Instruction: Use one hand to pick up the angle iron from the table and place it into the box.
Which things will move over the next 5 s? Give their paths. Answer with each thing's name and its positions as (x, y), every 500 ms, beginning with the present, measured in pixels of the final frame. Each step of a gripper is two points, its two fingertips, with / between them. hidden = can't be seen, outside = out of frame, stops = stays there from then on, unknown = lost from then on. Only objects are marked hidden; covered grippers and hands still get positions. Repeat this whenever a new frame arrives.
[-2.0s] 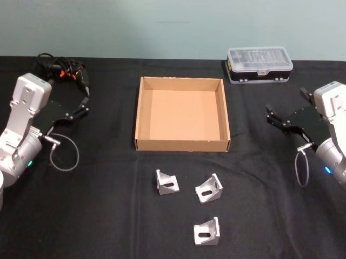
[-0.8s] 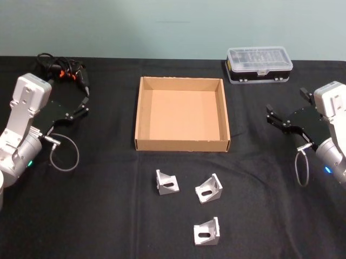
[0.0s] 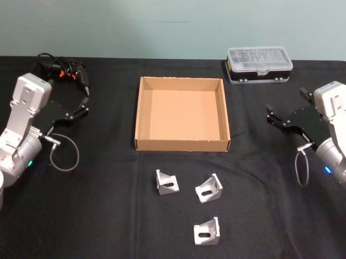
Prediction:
silver angle bracket: (209, 189) (209, 189) (209, 189) (209, 189) (209, 189) (209, 189) (209, 189) (209, 189) (209, 189) (211, 169) (214, 146)
robot's right gripper: (269, 108)/(301, 91) (268, 106)/(299, 87) (264, 107)/(292, 81) (252, 138)/(268, 103) (243, 174)/(249, 136) (231, 199)/(230, 161) (222, 201)/(218, 164) (216, 205)/(211, 169) (215, 208)/(209, 174) (213, 197)/(210, 178) (211, 193)/(209, 175)

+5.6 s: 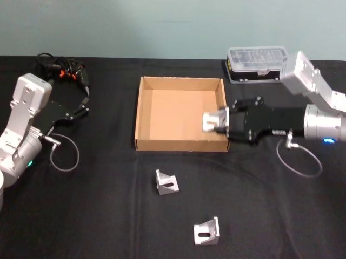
silver angle bracket: (216, 120) (219, 83) (206, 79) (198, 87) (200, 96) (202, 92) stops
robot's right gripper: (218, 129)/(222, 112) (220, 84)/(229, 71) (201, 85)/(210, 73) (197, 92)/(205, 81) (197, 98)/(206, 83) (202, 96)/(218, 72) (225, 97)/(241, 67) (242, 144)/(250, 107) (239, 200)/(240, 159) (226, 241)/(224, 198) (220, 256)/(217, 213)

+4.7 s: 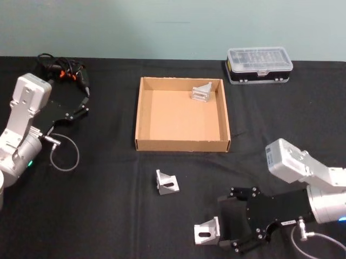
silver angle bracket: (207, 233) (207, 233) (207, 233) (207, 233) (206, 222) (206, 191) (209, 119) (208, 101) (204, 105) (203, 106) (207, 103)
robot's right gripper: (224, 245)/(221, 203) (218, 258)/(215, 216) (216, 255)/(213, 214) (211, 248)/(209, 215) (211, 239)/(210, 220) (208, 201)/(209, 181) (209, 120)/(215, 103) (208, 105)/(214, 91) (202, 109)/(208, 97) (201, 111)/(207, 98) (201, 109)/(215, 85)

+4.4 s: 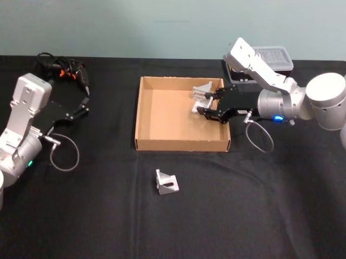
robot's right gripper: (201, 110)/(207, 98) (201, 111)/(213, 89) (207, 101)/(223, 72) (205, 138)/(213, 102) (183, 181)/(185, 142) (174, 195)/(174, 158) (166, 197)/(165, 162) (160, 196)/(159, 162) (157, 199)/(156, 165) (156, 197)/(155, 170) (156, 190)/(156, 174)

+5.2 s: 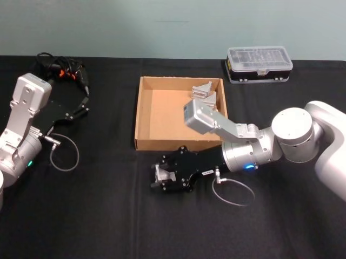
silver angle bracket: (164, 177) (180, 125) (192, 94) (193, 90) (188, 96) (183, 101) (182, 109) (182, 114) stops
robot's right gripper: (155, 186)/(155, 170) (161, 140)/(163, 122) (182, 97)/(189, 82) (182, 95)/(190, 82) (178, 102)/(185, 91) (172, 106)/(178, 95) (172, 110)/(179, 98) (170, 117)/(183, 94) (184, 95)/(204, 71) (235, 84)/(261, 65) (250, 102)/(276, 88)

